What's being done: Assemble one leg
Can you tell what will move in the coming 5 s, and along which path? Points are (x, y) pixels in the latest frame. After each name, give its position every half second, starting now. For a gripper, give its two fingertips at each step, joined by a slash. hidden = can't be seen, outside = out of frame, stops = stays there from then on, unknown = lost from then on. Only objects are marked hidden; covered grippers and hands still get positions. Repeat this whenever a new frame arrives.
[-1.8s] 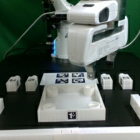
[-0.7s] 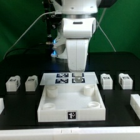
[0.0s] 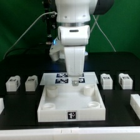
white square tabletop: (71, 103) (71, 103) (71, 103) (69, 102) (69, 102) (73, 105) (94, 110) (104, 113) (107, 114) stops
gripper: (75, 84)/(74, 75) (70, 94)/(70, 85) (70, 93)/(70, 87) (70, 90)/(70, 90) (70, 90)/(70, 90) (72, 92)/(72, 92) (94, 97)/(93, 96) (101, 101)/(100, 100) (101, 102)/(100, 99) (101, 106)/(99, 96) (102, 107)/(99, 95)

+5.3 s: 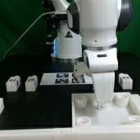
gripper: (102, 107)/(99, 95) (99, 99)/(99, 88) (114, 85)/(128, 78) (122, 85)/outside (121, 81)/outside (121, 77)/outside (121, 80)/outside (118, 81)/(137, 79) (118, 81)/(135, 79) (122, 80)/(131, 80) (122, 81)/(131, 80)

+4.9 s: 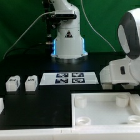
white table leg with tags: (126, 81) (129, 75) (133, 64) (136, 56) (139, 61) (139, 72) (139, 84) (138, 90) (138, 96) (137, 100) (136, 100)
gripper: (122, 80)/(131, 80) (124, 76)/(133, 74) (126, 62)/(137, 60) (130, 54)/outside (131, 57)/outside (137, 67)/outside (134, 78)/outside (133, 89)/outside (131, 96)/outside (130, 97)/outside (129, 96)/outside

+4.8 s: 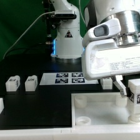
white table leg with tags: (136, 99) (136, 102) (136, 105) stops
gripper: (130, 96)/outside (129, 99)/outside (129, 101)/outside (123, 102)/outside (121, 103)/outside (121, 103)/outside (119, 90)/outside (126, 93)/outside (124, 100)/outside (124, 101)/outside (129, 98)/outside

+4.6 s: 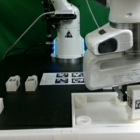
gripper: (124, 100)/outside (129, 98)/outside (132, 97)/outside (138, 97)/outside (135, 95)/outside (128, 96)/outside (122, 102)/outside (131, 101)/outside (132, 101)/outside (136, 99)/outside (127, 99)/outside

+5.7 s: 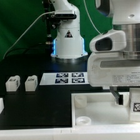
gripper: (124, 105)/outside (132, 104)/outside (132, 103)/outside (137, 103)/(139, 110) (132, 101)/outside (126, 102)/outside (128, 104)/outside (133, 103)/outside (138, 103)/outside (132, 102)/outside (125, 105)/outside

